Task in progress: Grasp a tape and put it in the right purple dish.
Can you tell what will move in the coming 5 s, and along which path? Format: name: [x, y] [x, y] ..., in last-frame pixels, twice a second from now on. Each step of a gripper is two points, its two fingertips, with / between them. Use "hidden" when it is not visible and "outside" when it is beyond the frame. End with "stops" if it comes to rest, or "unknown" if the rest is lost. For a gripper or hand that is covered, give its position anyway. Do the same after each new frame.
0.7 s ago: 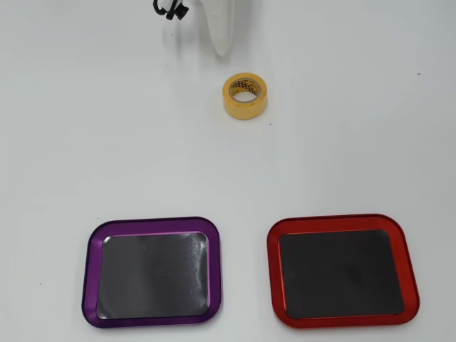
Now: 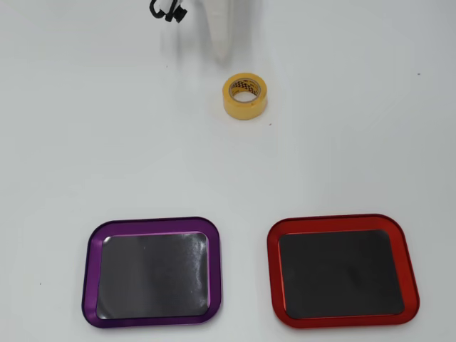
yellow tape roll: [245, 96] [245, 96] [245, 96] [245, 96] [245, 96] [247, 93] [234, 36] [161, 153] [151, 209] [152, 253] [152, 286]
gripper: [224, 53]/[224, 53] [216, 53]/[220, 55] [229, 42]/[236, 51] [235, 62]/[242, 73] [237, 85]/[245, 96] [241, 88]/[241, 88] [216, 49]/[217, 49] [160, 155]/[160, 155] [147, 208]/[147, 209] [148, 210]/[148, 214] [153, 140]/[153, 150]

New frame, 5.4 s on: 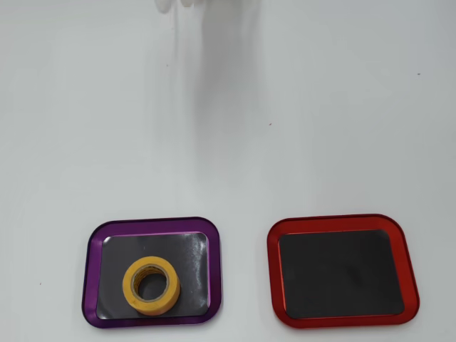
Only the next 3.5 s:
gripper: [176, 9]/[166, 11] [201, 32]/[193, 34] [216, 58]/[210, 64] [219, 50]/[219, 50] stops

